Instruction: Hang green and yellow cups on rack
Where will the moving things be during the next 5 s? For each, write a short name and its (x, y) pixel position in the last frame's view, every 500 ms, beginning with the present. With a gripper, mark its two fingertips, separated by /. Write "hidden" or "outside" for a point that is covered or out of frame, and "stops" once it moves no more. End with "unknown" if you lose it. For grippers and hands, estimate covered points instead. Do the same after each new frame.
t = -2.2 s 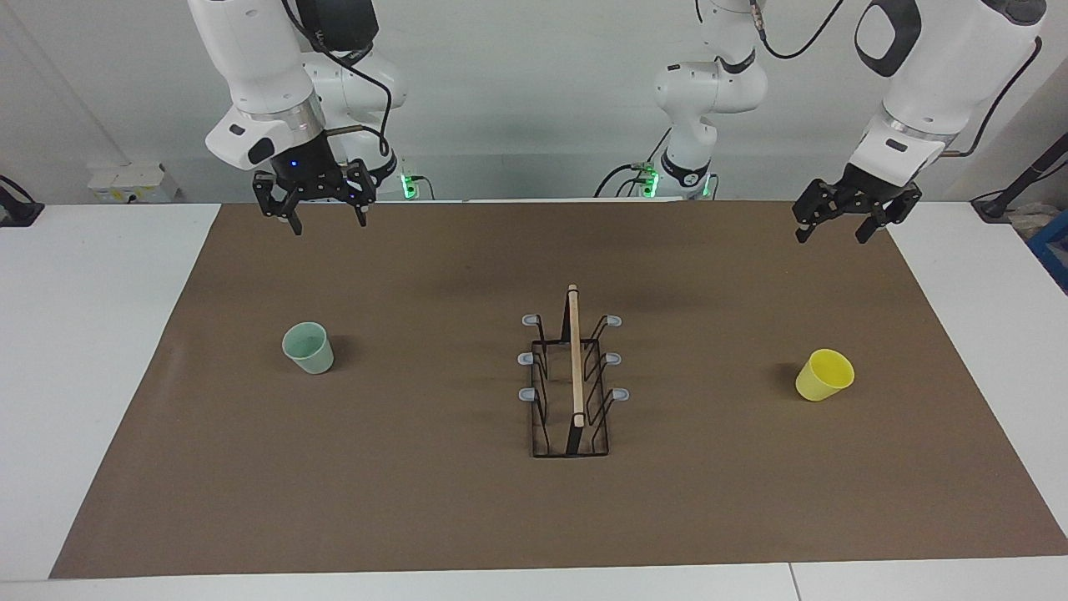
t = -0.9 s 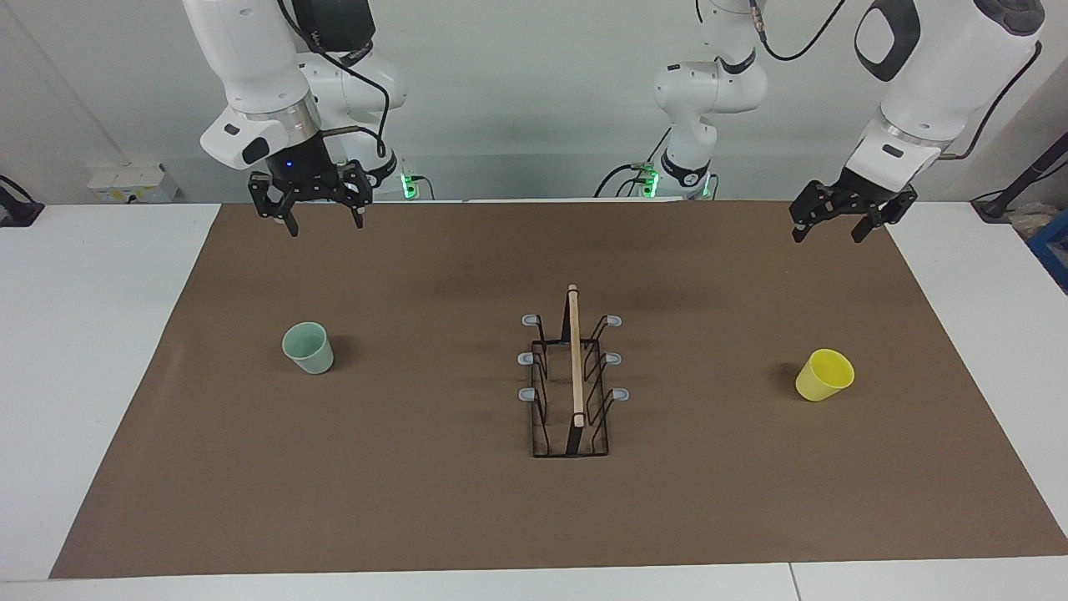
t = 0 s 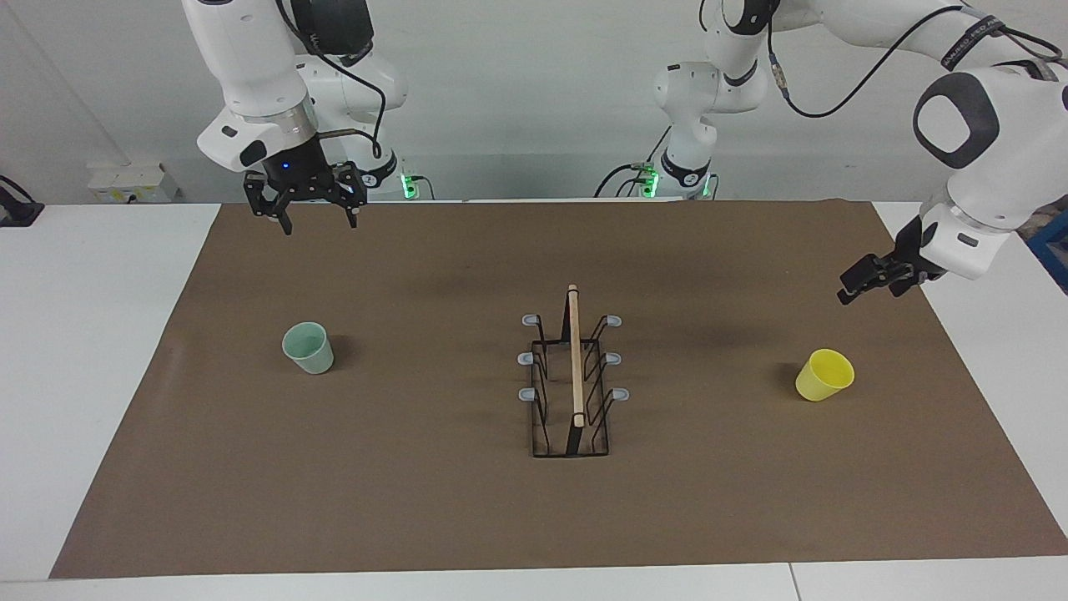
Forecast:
yellow cup: (824, 374) (824, 374) (824, 374) (824, 374) (824, 374) (824, 374) (824, 374) (821, 375) (819, 376) (826, 374) (812, 352)
robot's left gripper: (847, 300)/(894, 292) (869, 325)/(908, 311) (882, 372)/(906, 344) (888, 402)/(884, 362) (863, 405)/(845, 363) (841, 392)/(813, 353) (837, 400)/(801, 364) (831, 406)/(794, 372) (817, 407)/(790, 383) (835, 408)/(805, 383) (825, 384)/(801, 358)
robot's right gripper: (291, 230)/(351, 224) (262, 217)/(323, 209) (245, 216)/(298, 194) (285, 236)/(314, 205) (314, 300)/(327, 263) (328, 332)/(335, 296) (345, 347)/(352, 313) (338, 357)/(343, 324) (329, 365)/(331, 332) (316, 370)/(317, 336) (313, 374)/(312, 341)

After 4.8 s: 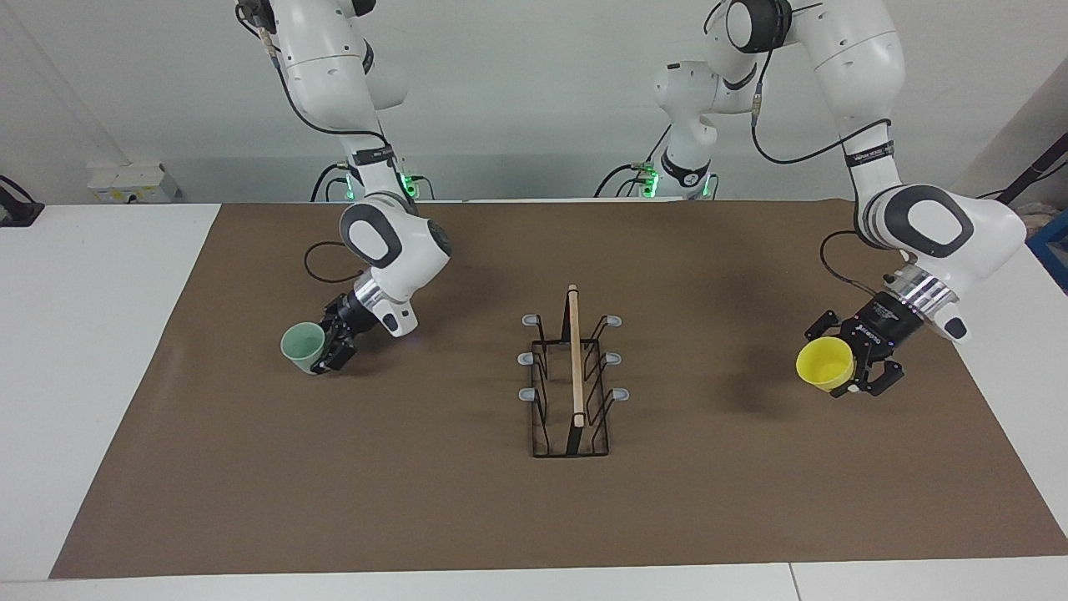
green cup: (305, 347) (303, 346) (300, 344) (310, 337) (342, 326) (387, 308) (414, 289) (429, 277) (442, 267) (458, 254) (484, 258)
yellow cup: (826, 362) (795, 340) (763, 318) (713, 321) (673, 321) (646, 318) (626, 319) (607, 332) stops
robot's left gripper: (832, 396)/(804, 370) (823, 371)/(802, 346) (770, 352)/(768, 327) (711, 350)/(721, 326) (671, 352)/(687, 332) (642, 344)/(662, 328) (616, 336)/(638, 321) (608, 335)/(638, 315) (606, 332)/(643, 313) (658, 345)/(700, 324) (741, 337)/(789, 325)
robot's right gripper: (315, 371)/(315, 338) (307, 375)/(307, 342) (306, 373)/(305, 350) (306, 371)/(307, 348) (344, 357)/(353, 335) (394, 336)/(406, 314) (422, 309)/(432, 284) (438, 300)/(447, 272) (452, 294)/(464, 263) (469, 278)/(482, 245) (485, 279)/(501, 246)

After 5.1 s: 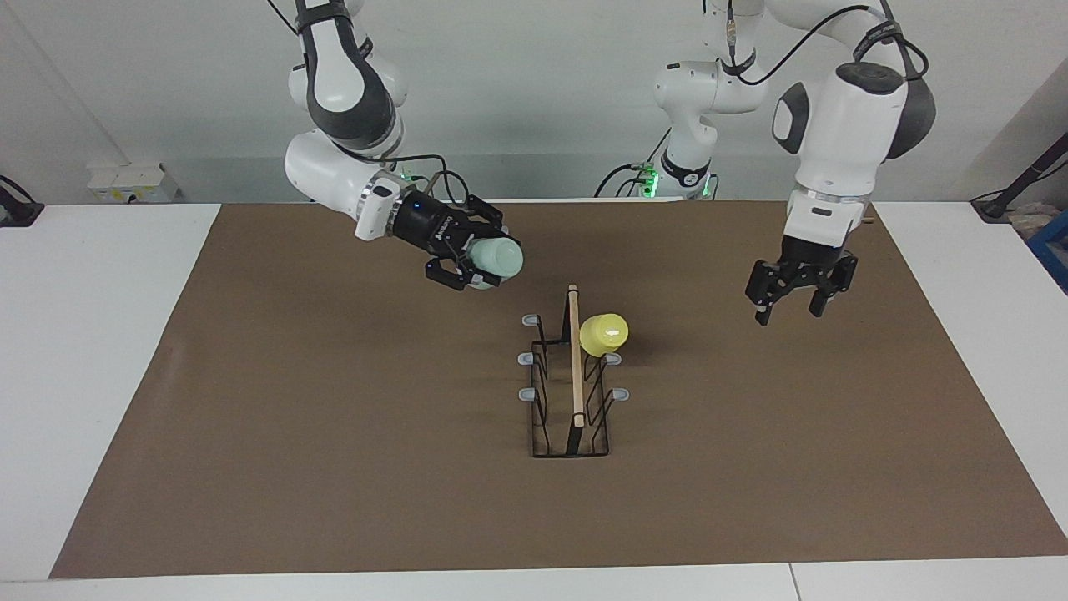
green cup: (492, 260) (512, 284) (542, 295) (542, 307) (545, 306) (543, 302) (536, 300) (533, 316) (534, 329) stops
robot's left gripper: (763, 323)/(813, 315) (810, 263)/(865, 263) (817, 227)/(875, 230) stops
robot's right gripper: (501, 282)/(519, 249) (519, 302)/(538, 272) (548, 316)/(567, 287) (548, 327)/(568, 298) (551, 327)/(572, 299) (547, 319)/(567, 290) (542, 315)/(561, 287) (539, 329)/(557, 303) (533, 333)/(557, 296) (524, 334)/(553, 298) (529, 320)/(555, 284)

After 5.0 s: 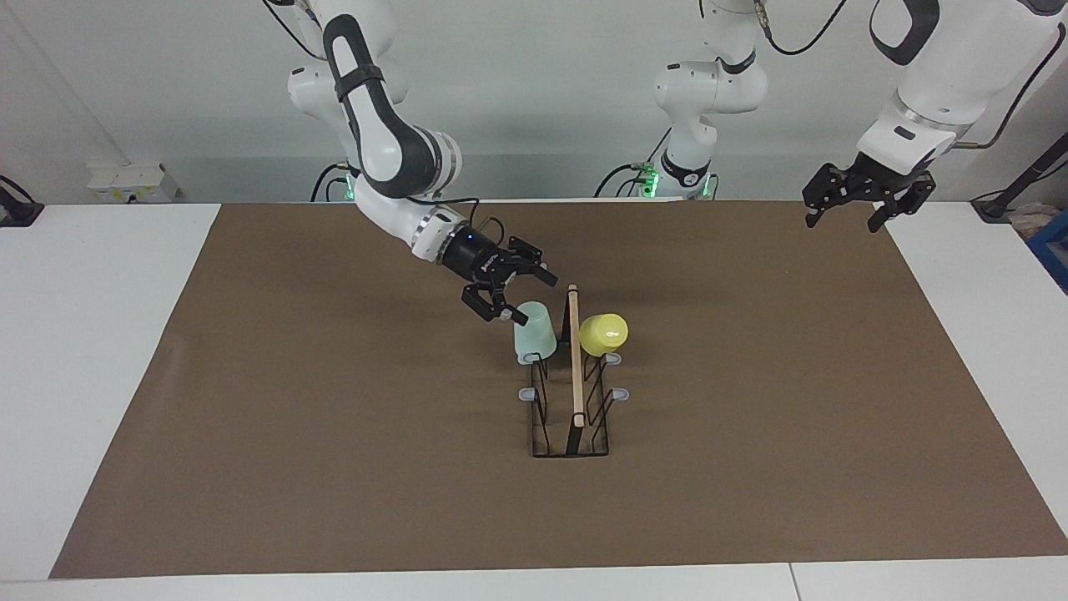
robot's right gripper: (529, 320)/(555, 284) (510, 305)/(530, 268) (468, 296)/(476, 254) (417, 276)/(432, 230) (353, 253)/(388, 213) (316, 223)/(372, 205) (308, 230)/(364, 214) (295, 233)/(352, 224) stops

